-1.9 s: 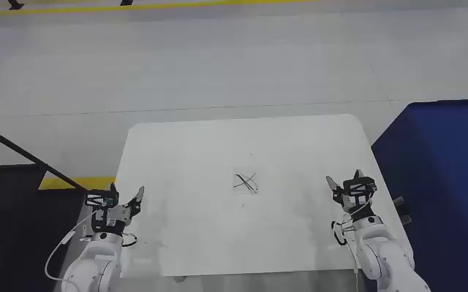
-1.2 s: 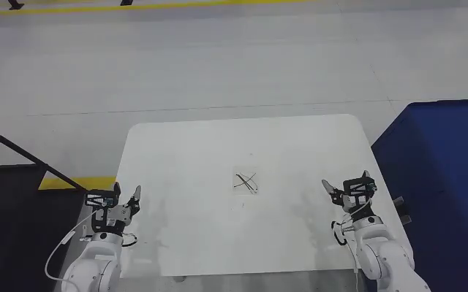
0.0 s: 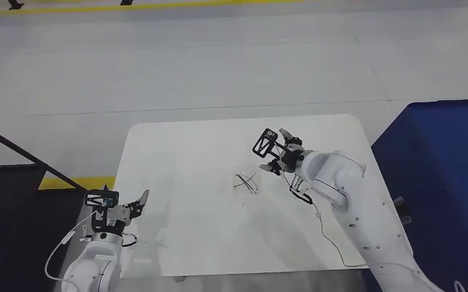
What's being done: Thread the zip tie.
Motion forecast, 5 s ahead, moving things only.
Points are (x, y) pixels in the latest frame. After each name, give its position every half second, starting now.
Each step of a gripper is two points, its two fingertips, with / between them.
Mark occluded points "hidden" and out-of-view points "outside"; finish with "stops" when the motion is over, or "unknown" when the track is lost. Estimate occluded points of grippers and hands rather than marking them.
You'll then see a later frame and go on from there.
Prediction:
robot's right gripper: (260, 171)/(284, 134) (234, 183)/(253, 160) (231, 186)/(260, 170) (235, 185)/(246, 177) (237, 184)/(242, 179) (237, 184)/(241, 180) (239, 184)/(243, 181) (241, 184)/(241, 183) (243, 181)/(243, 181) (246, 182)/(247, 181) (240, 188)/(245, 184)

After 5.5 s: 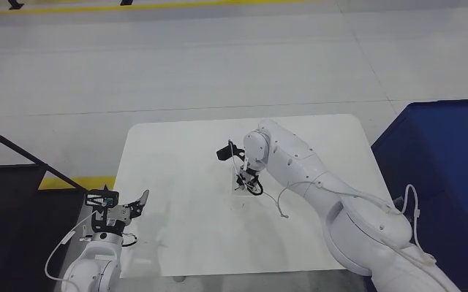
black zip tie: (245, 182) (245, 182) (243, 182) (239, 179) (233, 177) (228, 179) (224, 182) (220, 184) (224, 187) (231, 191) (231, 191)
robot's left gripper: (104, 187)/(151, 192) (104, 187)/(151, 192) (104, 187)/(151, 192) (104, 187)/(151, 192) (104, 187)/(151, 192) (104, 187)/(151, 192) (104, 187)/(151, 192) (104, 187)/(151, 192) (104, 187)/(151, 192) (104, 187)/(151, 192) (127, 194)/(165, 198)
robot's right gripper: (240, 190)/(246, 186) (241, 189)/(246, 186) (243, 189)/(243, 189) (243, 188)/(244, 188) (225, 181)/(225, 181) (223, 186)/(223, 186) (223, 186)/(223, 186) (219, 188)/(219, 188) (230, 188)/(230, 188) (231, 194)/(231, 194) (231, 194)/(231, 194)

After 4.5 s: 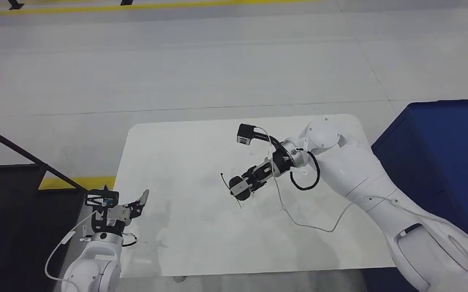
black zip tie: (231, 191) (231, 191) (231, 191) (228, 191) (221, 203) (214, 215) (210, 217) (210, 218) (210, 217) (205, 205) (201, 196)
robot's left gripper: (104, 187)/(151, 192) (127, 194)/(165, 198) (143, 204)/(173, 211) (155, 195)/(170, 197) (164, 196)/(172, 196) (189, 201)/(177, 189) (201, 205)/(197, 194) (206, 205)/(205, 200) (206, 203)/(206, 202) (200, 200)/(200, 200) (185, 181)/(185, 181)
robot's right gripper: (231, 194)/(231, 194) (231, 194)/(231, 194) (231, 194)/(231, 194) (228, 198)/(228, 198) (222, 205)/(222, 205) (213, 219)/(214, 219) (211, 220)/(211, 220) (211, 221)/(211, 221) (211, 221)/(211, 221) (213, 209)/(216, 212) (211, 200)/(214, 191)

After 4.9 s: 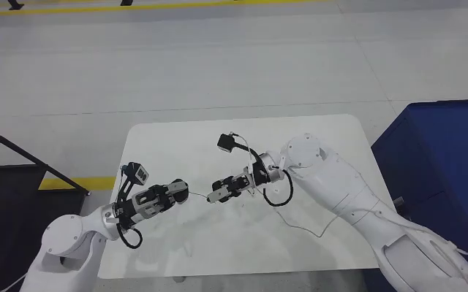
black zip tie: (201, 196) (202, 196) (202, 196) (203, 197) (203, 198) (203, 200) (202, 200) (211, 185) (214, 182) stops
robot's left gripper: (189, 184)/(189, 184) (185, 184)/(185, 184) (190, 188)/(190, 187) (193, 191)/(193, 190) (193, 191)/(193, 190) (196, 193)/(195, 193) (194, 193)/(194, 193) (182, 200)/(174, 173) (180, 205)/(170, 171) stops
robot's right gripper: (209, 200)/(215, 195) (211, 187)/(213, 182) (204, 198)/(211, 183) (202, 203)/(202, 202) (202, 205)/(202, 203) (201, 207)/(202, 203) (200, 206)/(200, 205) (210, 186)/(210, 186) stops

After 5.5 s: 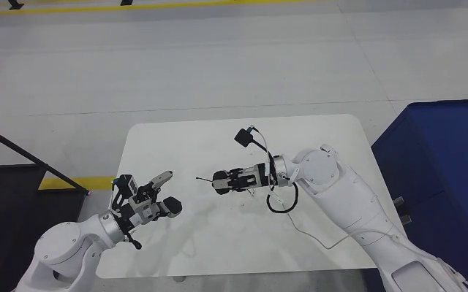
black zip tie: (214, 182) (214, 182) (214, 182) (212, 186) (210, 191) (212, 198) (224, 217) (236, 237) (266, 257) (306, 277) (273, 274)
robot's left gripper: (180, 205)/(170, 171) (177, 197)/(159, 164) (156, 187)/(130, 155) stops
robot's right gripper: (212, 186)/(212, 186) (212, 186)/(212, 186) (212, 186)/(212, 186) (212, 186)/(212, 186) (209, 191)/(209, 191) (207, 201)/(207, 201) (197, 252)/(196, 251) (211, 238)/(211, 237) (237, 249)/(236, 248) (310, 289)/(309, 287) (278, 288)/(276, 288)

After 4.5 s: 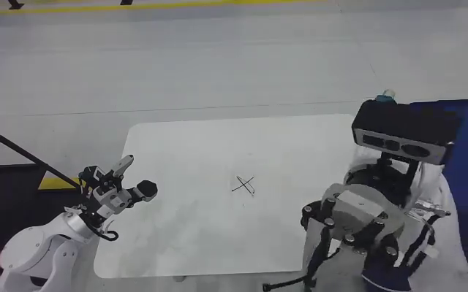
black zip tie: (306, 277) (273, 274) (255, 262) (237, 249) (234, 248) (289, 288) (276, 280) (264, 270) (233, 215) (241, 171) (262, 149)
robot's right gripper: (310, 289)/(309, 287) (278, 288)/(276, 288) outside (256, 240)/(255, 239) (217, 242)/(217, 241) outside (285, 268)/(284, 267) (262, 283)/(261, 281) (226, 244)/(225, 243) (247, 184)/(247, 184) (266, 154)/(266, 154)

